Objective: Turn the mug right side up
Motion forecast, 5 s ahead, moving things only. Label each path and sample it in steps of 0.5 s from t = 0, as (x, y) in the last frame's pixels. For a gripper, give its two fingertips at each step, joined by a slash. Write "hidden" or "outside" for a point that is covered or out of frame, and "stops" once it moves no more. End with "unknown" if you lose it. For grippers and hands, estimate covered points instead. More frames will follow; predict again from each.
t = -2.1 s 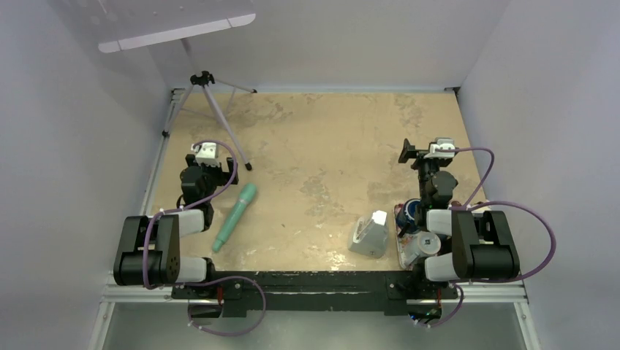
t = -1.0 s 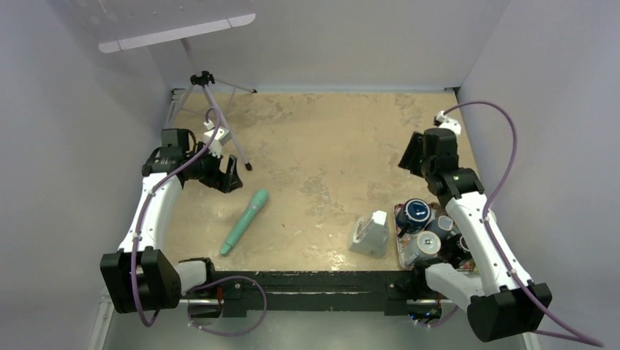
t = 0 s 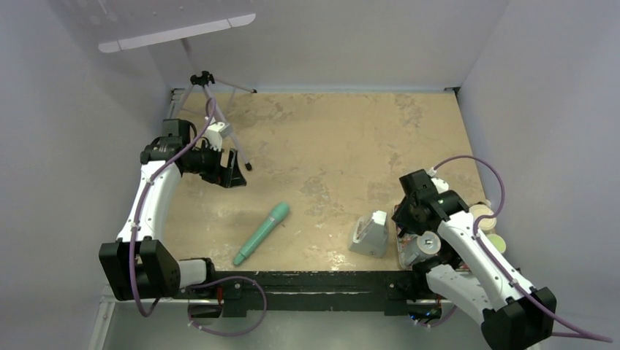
teal toy microphone: (263, 234) (274, 244) (281, 252) stops
dark blue mug: (414, 215) (414, 215) (414, 215) (414, 215) (416, 214) (418, 214) (419, 213) (417, 212) (412, 204) (403, 192) (402, 187)
white footed mug: (422, 248) (422, 248) (422, 248) (422, 248) (422, 248) (422, 248) (422, 247) (422, 246) (416, 237) (409, 222) (408, 217)
gray mug: hidden hidden hidden hidden (440, 227) (442, 227) (443, 226) (441, 225) (435, 217) (428, 204) (425, 200)
floral tray: (448, 237) (448, 237) (448, 237) (448, 237) (448, 237) (448, 237) (448, 237) (447, 236) (443, 228) (435, 213) (433, 208)
light green mug: (489, 249) (489, 249) (489, 249) (489, 249) hidden hidden (491, 254) (490, 253) (482, 243) (474, 226) (471, 220)
robot's right gripper: (397, 220)/(408, 227) (397, 213)/(409, 222) (393, 201)/(407, 211) (394, 198)/(404, 204) (386, 202)/(397, 207) (386, 195)/(398, 201) (392, 201)/(403, 205) (398, 205)/(398, 205) (391, 197)/(391, 197) (384, 185)/(384, 185) (376, 165)/(384, 166)

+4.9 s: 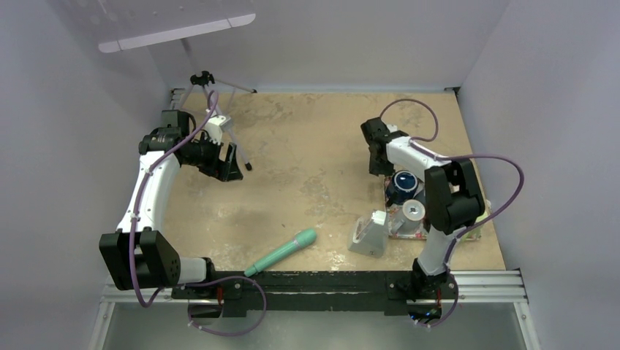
dark blue mug: (402, 187) (402, 187) (402, 187) hidden hidden hidden (348, 119) (319, 118) (306, 118) (284, 131) (218, 171)
robot's left gripper: (225, 168)/(242, 176) (225, 168)/(242, 176) (225, 168)/(242, 176) (226, 168)/(243, 176) (226, 168)/(243, 176) (232, 165)/(249, 171) (264, 141)/(273, 138) (288, 126)/(291, 117) (300, 127)/(299, 120) (292, 127)/(293, 126) (221, 180)/(223, 181)
robot's right gripper: (379, 174)/(385, 174) (380, 155)/(393, 159) (390, 184)/(399, 190) (392, 191)/(400, 197) (394, 194)/(395, 195) (396, 181)/(398, 182) (363, 141)/(365, 141) (318, 134)/(319, 134) (302, 134)/(303, 134) (297, 142)/(312, 147) (320, 151)/(343, 155)

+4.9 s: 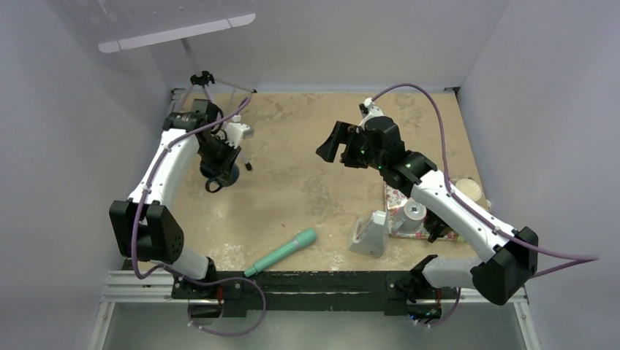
white footed mug: (408, 217) (408, 217) (408, 217) (408, 217) (408, 217) (410, 218) (403, 202) (375, 145) (338, 107) (313, 109) (297, 114)
robot's left gripper: (227, 178)/(229, 180) (218, 179)/(220, 180) (216, 177)/(225, 185) (222, 167)/(233, 175) (230, 168)/(239, 174) (232, 168)/(240, 175) (232, 167)/(241, 174) (251, 147)/(262, 148) (288, 125)/(292, 118) (300, 114)/(301, 106) (294, 111)/(296, 111)
robot's right gripper: (318, 150)/(341, 154) (339, 151)/(367, 158) (374, 171)/(401, 185) (389, 208)/(401, 222) (390, 216)/(402, 231) (395, 222)/(403, 230) (394, 219)/(396, 221) (385, 167)/(388, 169) (327, 125)/(329, 126) (304, 131)/(306, 132) (293, 135)/(309, 139)

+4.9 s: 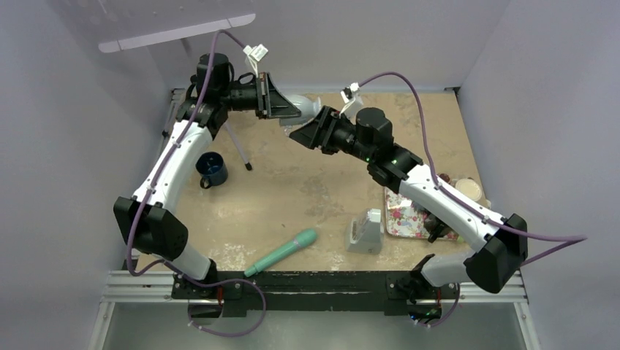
white footed mug: (300, 111) (267, 138) (258, 145) (259, 145) hidden hidden hidden hidden hidden hidden hidden
gray mug: (425, 200) (425, 200) (425, 200) (425, 200) (425, 200) (413, 198) (402, 195) stops
robot's left gripper: (299, 111)/(300, 111) (264, 139)/(266, 141) (263, 153)/(265, 155) (260, 140)/(270, 154) (257, 141)/(269, 157) (256, 145)/(267, 161) (256, 146)/(267, 161) stops
robot's right gripper: (291, 134)/(304, 137) (322, 149)/(346, 153) (358, 165)/(384, 175) (408, 176)/(432, 192) (418, 177)/(442, 191) (398, 177)/(421, 187) (383, 169)/(411, 173) (409, 175)/(433, 154) (414, 205)/(427, 181) (418, 198)/(428, 179) (412, 192)/(417, 182)

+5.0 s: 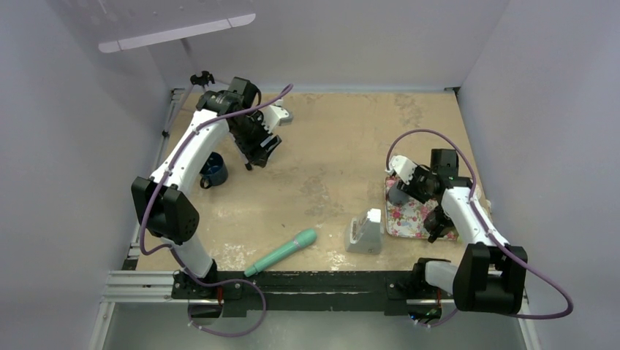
gray mug: (399, 194) (398, 194) (398, 193) (406, 167) (396, 108) (329, 98) (306, 102) (250, 126) (163, 163) (167, 168) (168, 168)
robot's left gripper: (254, 149)/(265, 165) (254, 148)/(264, 164) (254, 148)/(264, 164) (264, 144)/(274, 160) (297, 134)/(305, 136) (311, 111)/(311, 108) (310, 104)/(310, 103) (249, 138)/(251, 139) (166, 166)/(168, 167) (175, 170)/(177, 171) (173, 168)/(184, 173)
robot's right gripper: (412, 192)/(417, 182) (410, 194)/(414, 186) (412, 192)/(414, 189) (423, 167)/(425, 165) (406, 110)/(409, 108) (331, 112)/(333, 111) (312, 115)/(314, 114) (308, 127)/(331, 118) (322, 132)/(347, 121) (334, 127)/(362, 119) (422, 143)/(452, 154)

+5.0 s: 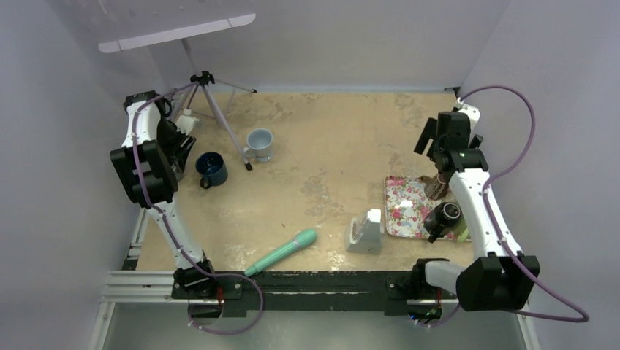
brown striped mug: (437, 186) (435, 186) (422, 189) (416, 190) (416, 190) (416, 196) (415, 168) (351, 139) (309, 125) (285, 130) (226, 168)
robot's left gripper: (172, 165)/(184, 171) (171, 152)/(184, 159) (177, 154)/(190, 161) (180, 155)/(193, 162) (182, 156)/(195, 163) (183, 156)/(195, 163) (208, 140)/(219, 147) (267, 121)/(271, 124) (287, 123)/(288, 122) (287, 125)/(287, 125) (238, 159)/(239, 160)
robot's right gripper: (426, 147)/(455, 158) (433, 170)/(452, 176) (414, 178)/(432, 182) (399, 169)/(415, 160) (397, 190)/(409, 178) (404, 194)/(406, 192) (403, 161)/(404, 160) (351, 101)/(353, 100) (293, 106)/(294, 106) (282, 105)/(283, 104) (293, 102)/(315, 89)

